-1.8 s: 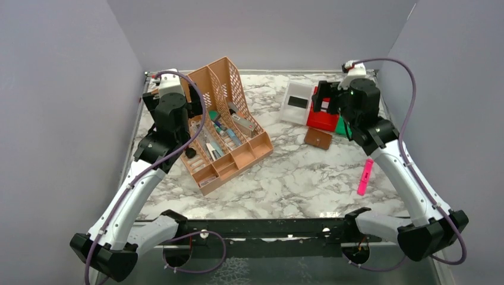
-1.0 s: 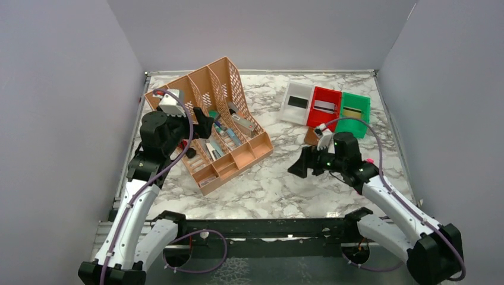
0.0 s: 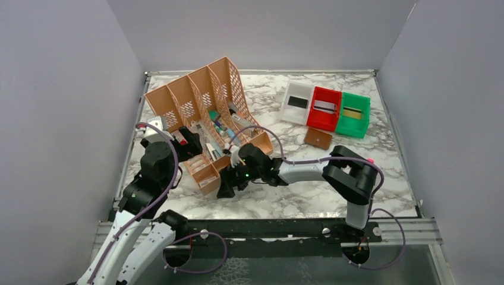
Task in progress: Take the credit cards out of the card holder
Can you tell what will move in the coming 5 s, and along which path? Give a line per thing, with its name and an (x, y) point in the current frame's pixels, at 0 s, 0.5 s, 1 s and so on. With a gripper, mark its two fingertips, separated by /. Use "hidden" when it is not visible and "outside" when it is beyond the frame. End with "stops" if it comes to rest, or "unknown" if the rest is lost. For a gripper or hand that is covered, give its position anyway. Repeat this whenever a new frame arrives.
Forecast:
orange desk organizer: (211, 126) (206, 121) (200, 117) (200, 117) (199, 114) (190, 100) (185, 95) (179, 91) stops
brown card holder: (318, 139) (318, 139) (318, 139) (318, 139) (318, 139) (318, 139) (318, 139) (318, 139) (318, 139) (318, 139) (310, 146)
robot's left gripper: (173, 140)/(197, 133) (158, 142)/(183, 131) (185, 136)/(210, 131) (224, 146)/(246, 146) (223, 152)/(244, 151) (202, 137)/(222, 133) (192, 131)/(212, 126) (195, 126)/(215, 121) (198, 130)/(218, 126) (203, 135)/(222, 133) (203, 137)/(222, 134)
robot's right gripper: (218, 196)/(228, 186) (189, 191)/(198, 180) (239, 166)/(258, 157) (279, 162)/(302, 161) (283, 165)/(306, 165) (283, 166)/(305, 166) (282, 168)/(304, 167) (297, 141)/(320, 145) (304, 131)/(325, 136) (305, 136)/(319, 138) (297, 150)/(306, 151)

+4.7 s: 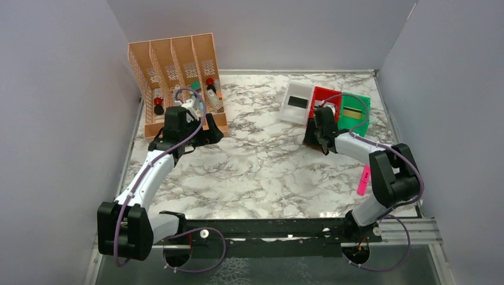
brown card holder: (317, 139) (304, 152) (290, 165) (276, 178) (272, 178) (270, 179) stops
robot's left gripper: (203, 137)/(222, 134) (205, 137)/(224, 134) (221, 140)/(238, 141) (240, 158)/(256, 161) (247, 167)/(264, 171) (263, 167)/(274, 171) (265, 172)/(272, 176) (266, 172)/(270, 175) (267, 174)/(267, 174) (263, 174)/(263, 174) (254, 173)/(264, 177)
robot's right gripper: (306, 139)/(317, 141) (281, 169)/(290, 168) (286, 160)/(297, 160) (281, 177)/(287, 177) (275, 178)/(282, 178) (278, 174)/(286, 175) (278, 174)/(284, 177) (275, 175)/(282, 177) (276, 179)/(279, 180) (279, 179)/(281, 179) (279, 178)/(284, 179)

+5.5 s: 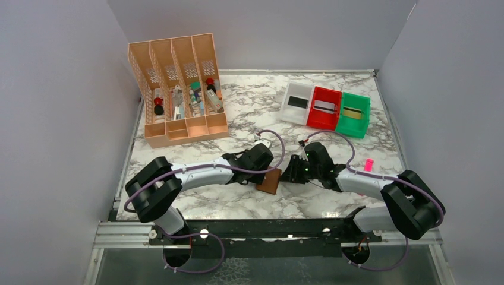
brown card holder: (269, 181) (268, 181) (265, 179) (261, 172) (262, 180) (258, 182) stops
joined white, red and green bins: (324, 109) (324, 109) (324, 109) (324, 109) (324, 109) (324, 109) (324, 109) (323, 110) (315, 114) (297, 126) (283, 131)
robot's left gripper: (250, 173)/(260, 177) (253, 175)/(257, 177) (254, 173)/(254, 173) (254, 171)/(254, 171) (248, 178)/(248, 178) (233, 184)/(233, 184) stops
robot's right gripper: (280, 179)/(284, 179) (280, 179)/(284, 180) (279, 179)/(284, 180) (282, 169)/(287, 170) (289, 159)/(296, 160) (275, 124)/(291, 125) (266, 108)/(285, 108) (264, 114)/(282, 113) (258, 128)/(273, 127) (241, 150)/(256, 147) (226, 151)/(242, 148)

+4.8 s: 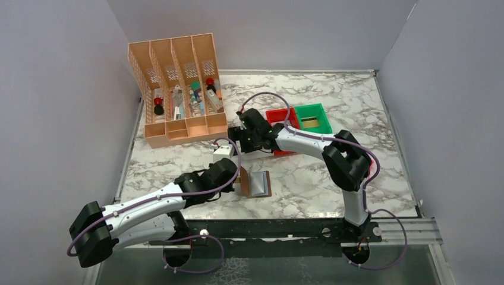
robot's right gripper: (229, 153)/(245, 150) (221, 146)/(238, 143) (247, 157)/(262, 154) (260, 188)/(270, 188) (255, 188)/(264, 188) (251, 188)/(258, 189) (241, 186)/(249, 186) (238, 191)/(246, 191) (231, 182)/(239, 181) (237, 185)/(239, 185) (240, 186)/(241, 185)

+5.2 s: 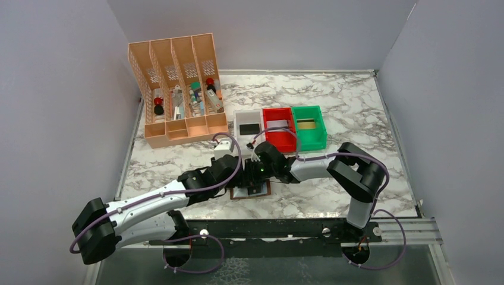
robot's left gripper: (232, 175)/(245, 175) (243, 180)/(247, 179) (244, 182)/(246, 181) (247, 182)/(249, 181) (245, 182)/(249, 181) (245, 182)/(250, 182) (245, 182)/(247, 182) (243, 182)/(243, 182) (239, 183)/(246, 181) stops
robot's right gripper: (240, 185)/(242, 185) (243, 186)/(245, 186) (248, 182)/(250, 182) (258, 181)/(263, 180) (258, 181)/(265, 179) (256, 180)/(260, 180) (255, 180)/(258, 180) (255, 180)/(258, 180) (255, 180)/(258, 180) (254, 183)/(258, 183) (254, 187)/(258, 186)

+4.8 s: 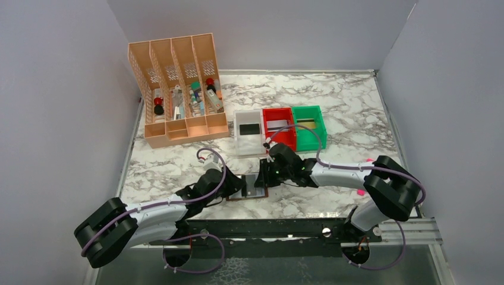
black credit card: (248, 186) (247, 186) (244, 186) (241, 186) (239, 185) (240, 180) (242, 174) (245, 165) (252, 168) (254, 170) (255, 171)
robot's left gripper: (239, 184)/(244, 181) (239, 184)/(244, 182) (240, 185)/(243, 183) (238, 185)/(238, 185) (234, 183)/(234, 183) (235, 175)/(235, 175) (238, 172)/(238, 172) (243, 163)/(243, 163) (250, 167)/(250, 167) stops
robot's right gripper: (255, 185)/(259, 184) (250, 186)/(255, 186) (249, 186)/(253, 186) (249, 185)/(253, 185) (254, 185)/(258, 185) (254, 179)/(268, 177) (263, 179)/(277, 175) (260, 177)/(271, 174) (259, 179)/(264, 178) (256, 176)/(258, 176) (256, 173)/(257, 173)

